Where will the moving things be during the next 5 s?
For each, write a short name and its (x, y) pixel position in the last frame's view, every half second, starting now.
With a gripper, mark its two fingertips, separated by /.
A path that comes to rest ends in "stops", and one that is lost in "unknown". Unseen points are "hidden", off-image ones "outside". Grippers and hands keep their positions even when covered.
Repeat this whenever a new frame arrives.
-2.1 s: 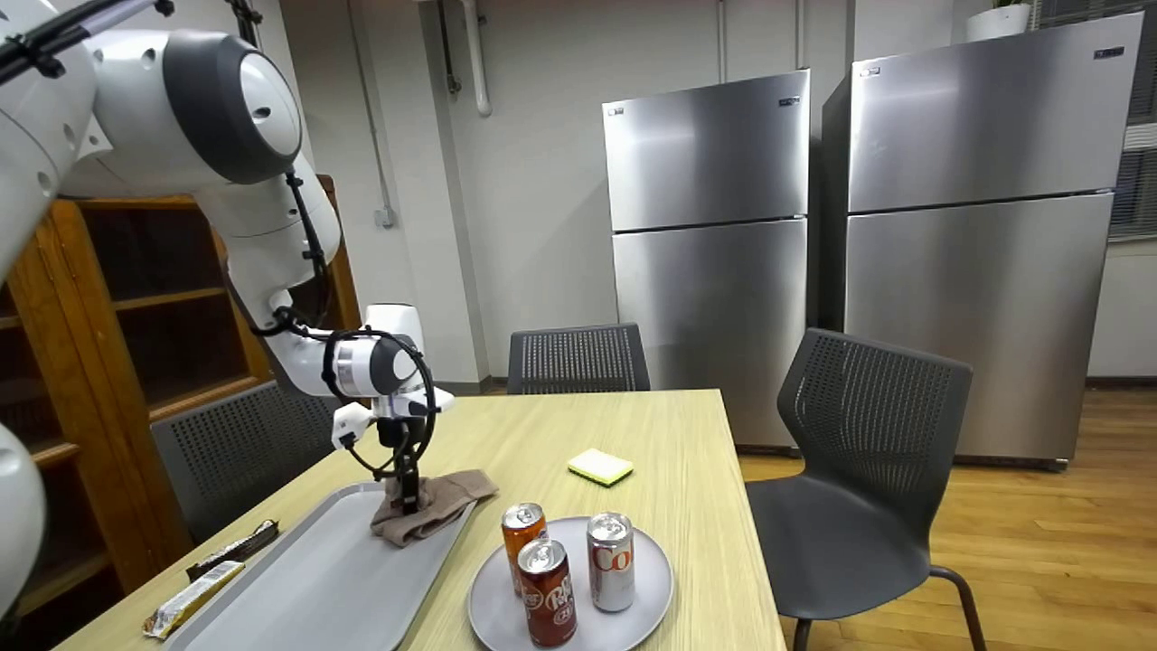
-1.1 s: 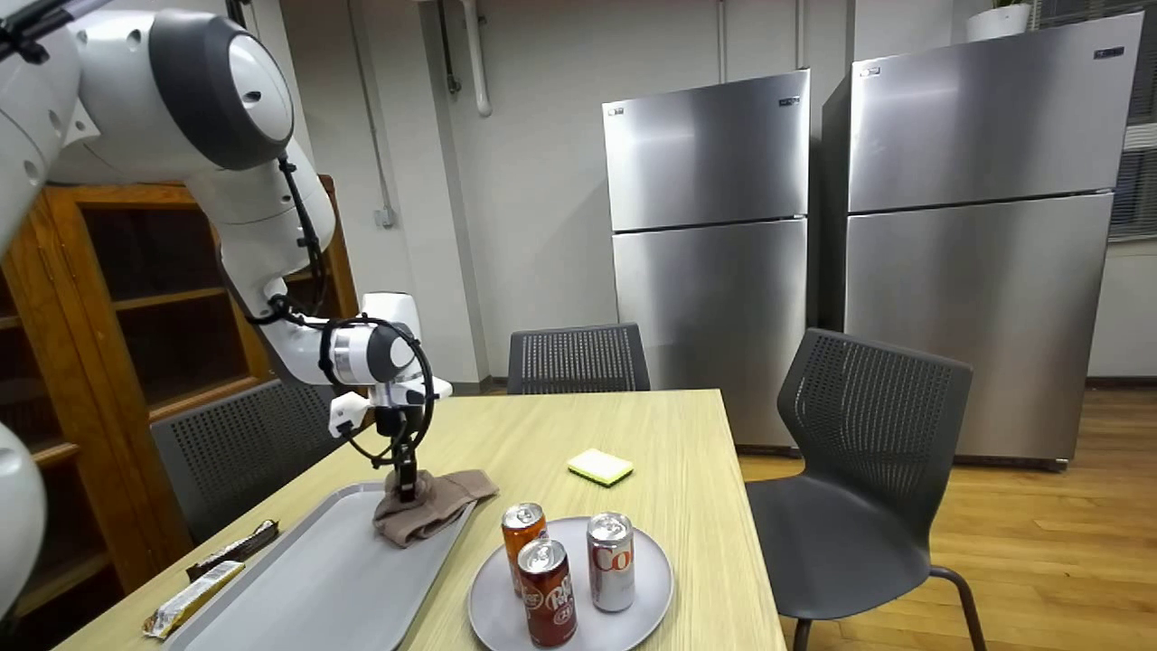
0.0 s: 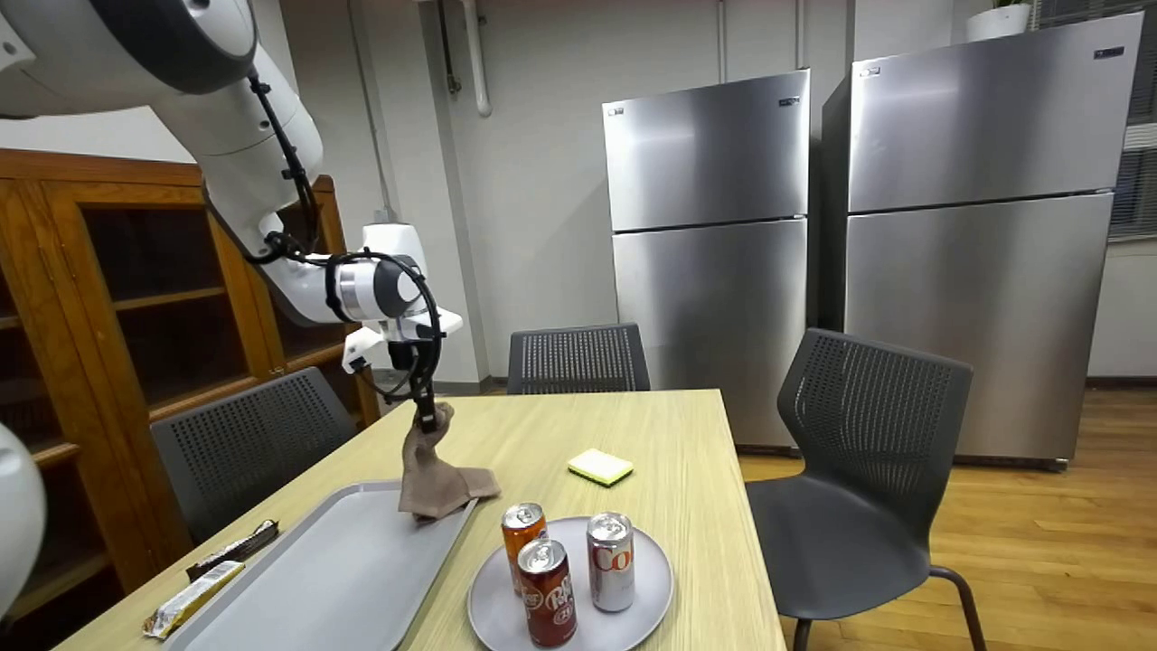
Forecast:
brown cloth: (436, 474) (451, 468) (472, 462) (494, 458) (522, 454) (531, 452) (535, 460) (528, 473) (524, 481) stops
gripper: (431, 430)/(430, 426) (457, 422)/(456, 419) (490, 414)/(490, 411) (512, 413)/(512, 409) (535, 402)/(534, 398) (540, 397)/(540, 394) (545, 409)/(545, 406) (542, 438)/(541, 436) (538, 465)/(538, 462) (542, 488)/(542, 485) (528, 489)/(529, 476)

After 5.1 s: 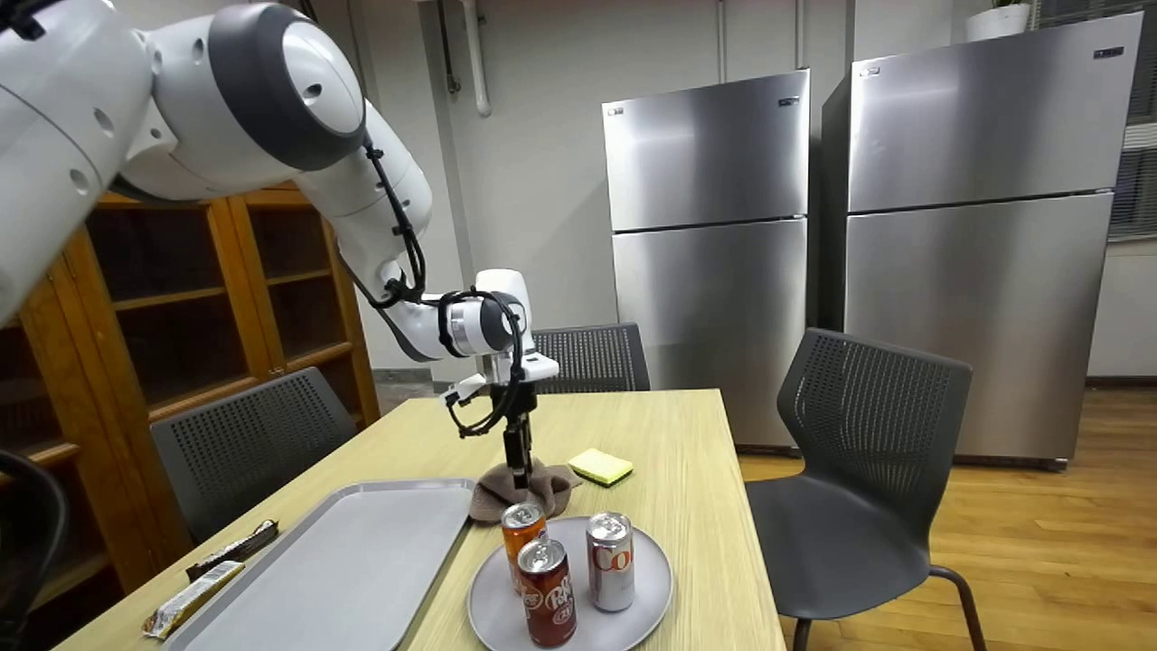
gripper: (524, 487)/(526, 473) (510, 471)/(509, 455) (506, 460)/(494, 447) (510, 455)/(486, 445) (509, 455)/(484, 446) (509, 456)/(484, 446) (522, 456)/(495, 448) (549, 458)/(509, 454) (547, 456)/(498, 456) (541, 459)/(488, 459) (551, 469)/(496, 468)

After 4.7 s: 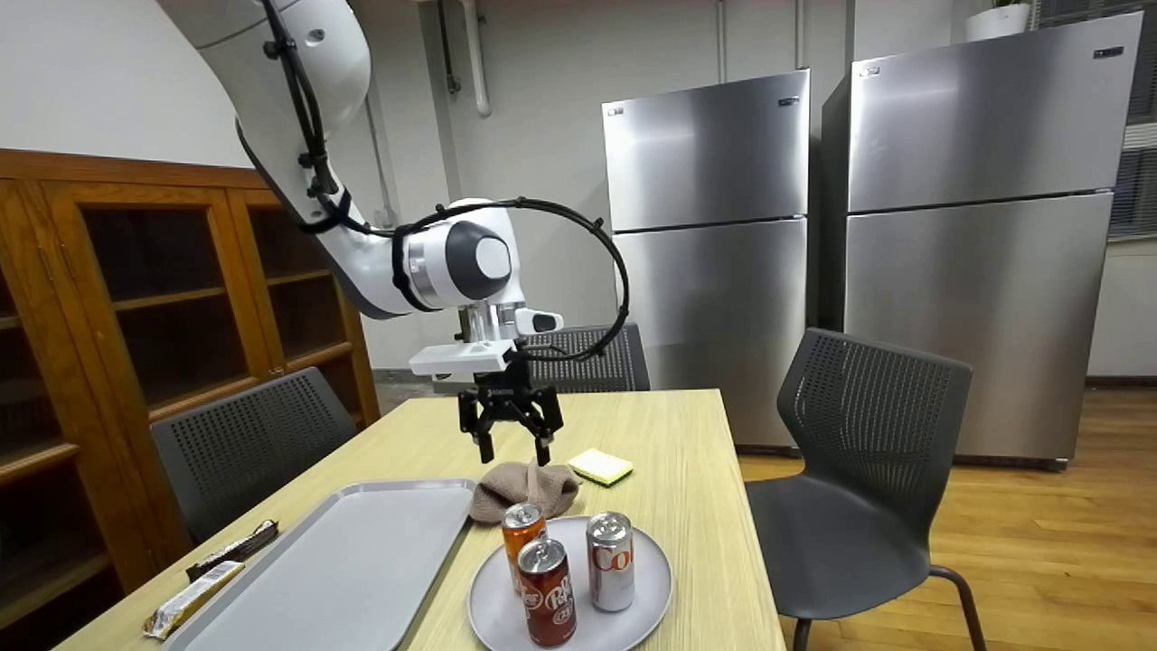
orange Fanta can: (528, 550) (528, 550) (528, 550) (528, 550) (528, 550) (528, 550) (528, 550) (528, 550) (526, 549) (522, 546) (505, 511)
gripper: (544, 463)/(490, 462) (554, 476)/(498, 475) (554, 480)/(498, 478) (553, 489)/(496, 487) (551, 504)/(493, 503) (552, 516)/(493, 515) (554, 521)/(496, 520) (553, 532)/(495, 530) (548, 535)/(503, 534) (545, 535)/(506, 534) (526, 499)/(487, 500)

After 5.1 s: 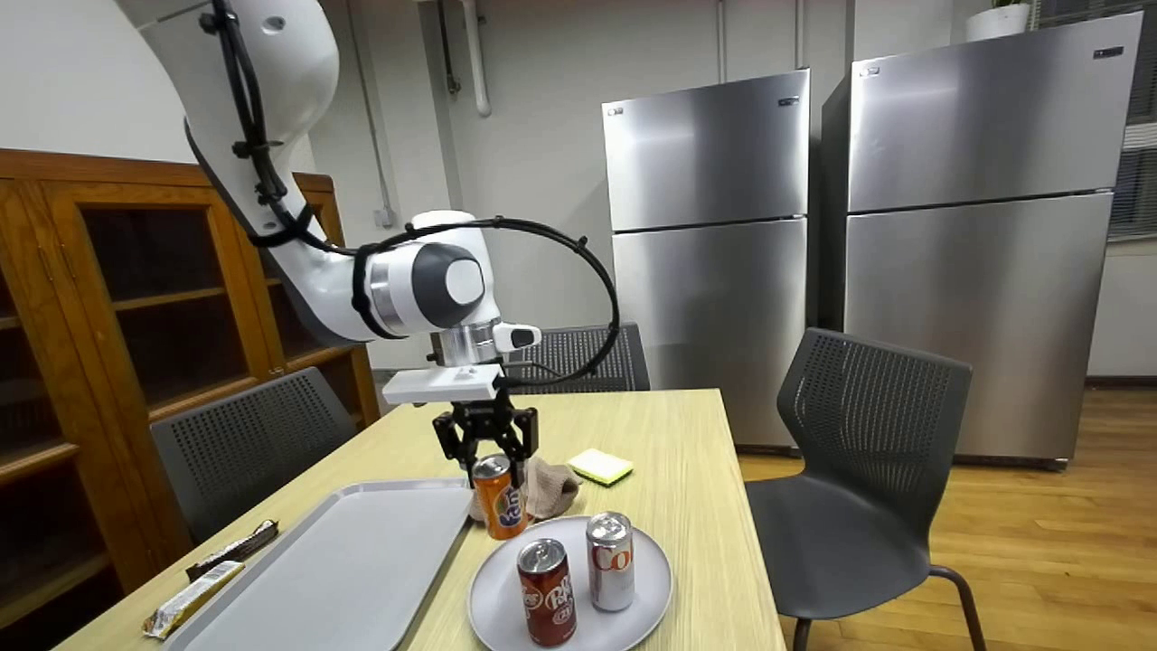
orange Fanta can: (499, 497) (453, 479) (403, 476) (355, 475) (337, 497) (326, 514) (325, 525) (324, 530) stops
gripper: (518, 484)/(479, 486) (474, 464)/(436, 466) (422, 461)/(382, 465) (374, 460)/(333, 466) (351, 478)/(309, 484) (347, 499)/(305, 509) (347, 507)/(304, 518) (346, 511)/(303, 523) (344, 512)/(301, 525) (348, 509)/(293, 525) (353, 496)/(288, 515)

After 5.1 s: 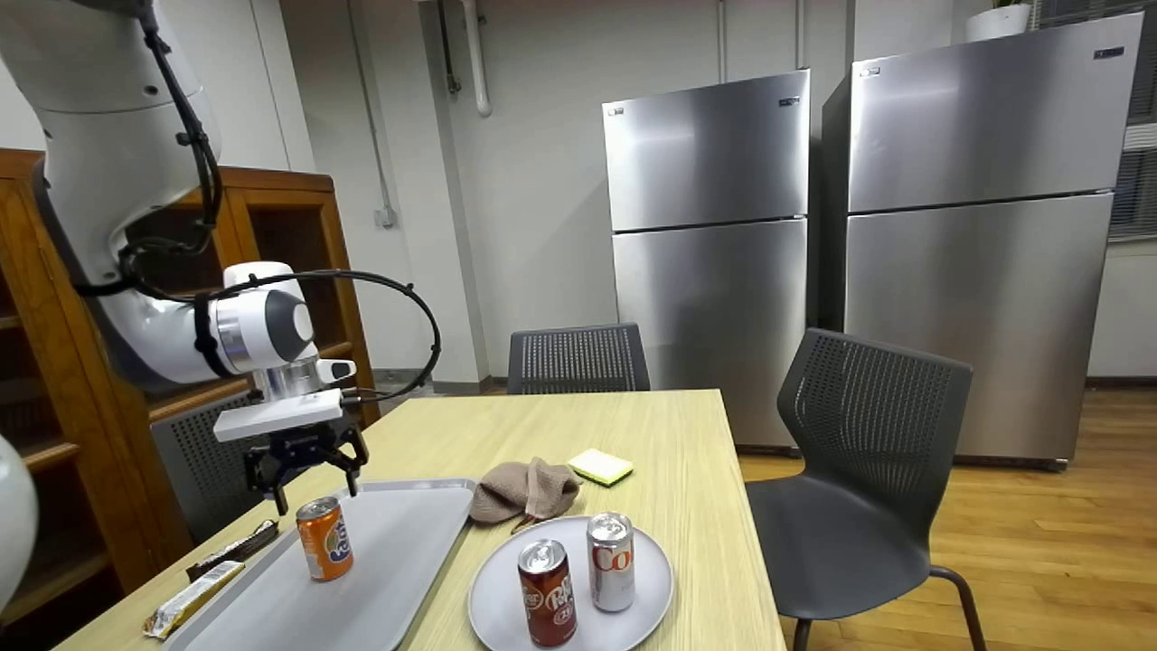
gripper: (353, 493)/(289, 511) (358, 464)/(295, 479) (379, 450)/(317, 460) (416, 450)/(354, 457) (459, 456)/(397, 458) (497, 468)/(436, 463) (529, 496)/(469, 485) (553, 531)/(496, 514) (554, 540)/(497, 522) (553, 541)/(496, 523) (561, 550)/(505, 530)

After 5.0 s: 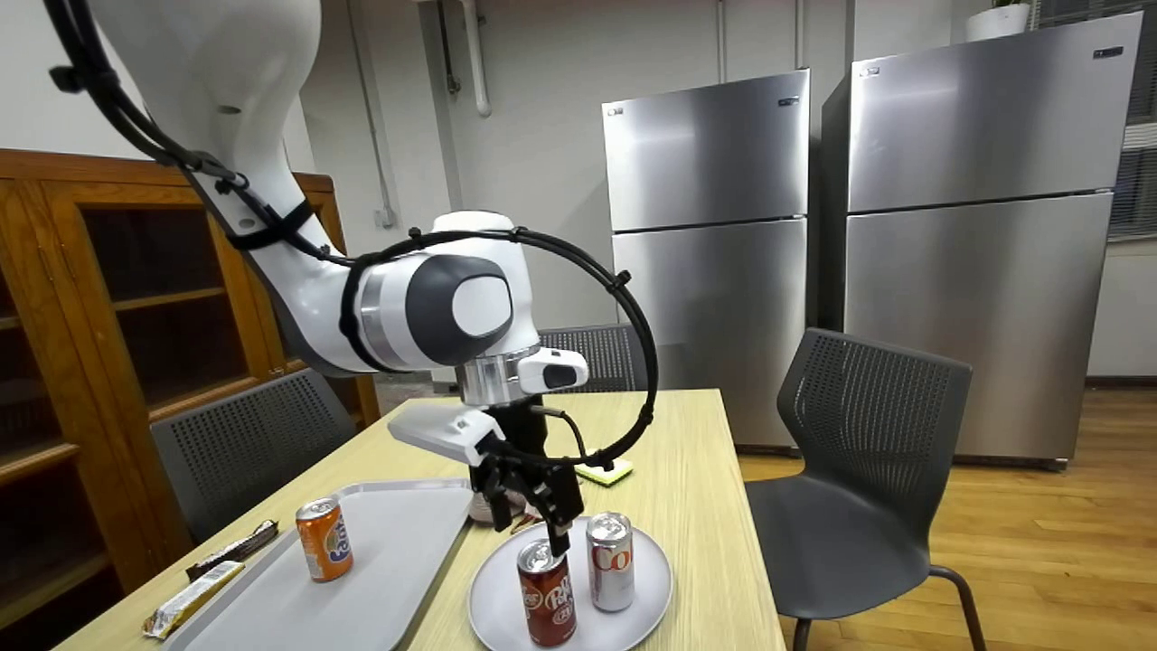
dark red Dr Pepper can: (548, 593) (548, 593) (548, 593) (548, 593) (548, 593) (547, 593) (543, 588) (537, 577) (507, 556) (450, 544) (391, 541)
gripper: (561, 550)/(505, 530) (566, 560)/(511, 538) (575, 567)/(520, 545) (573, 582)/(518, 561) (574, 590)/(519, 568) (574, 591)/(521, 571) (565, 593)/(527, 580) (564, 583)/(524, 572) (533, 553)/(491, 547) (475, 537)/(432, 537) (416, 535)/(371, 535)

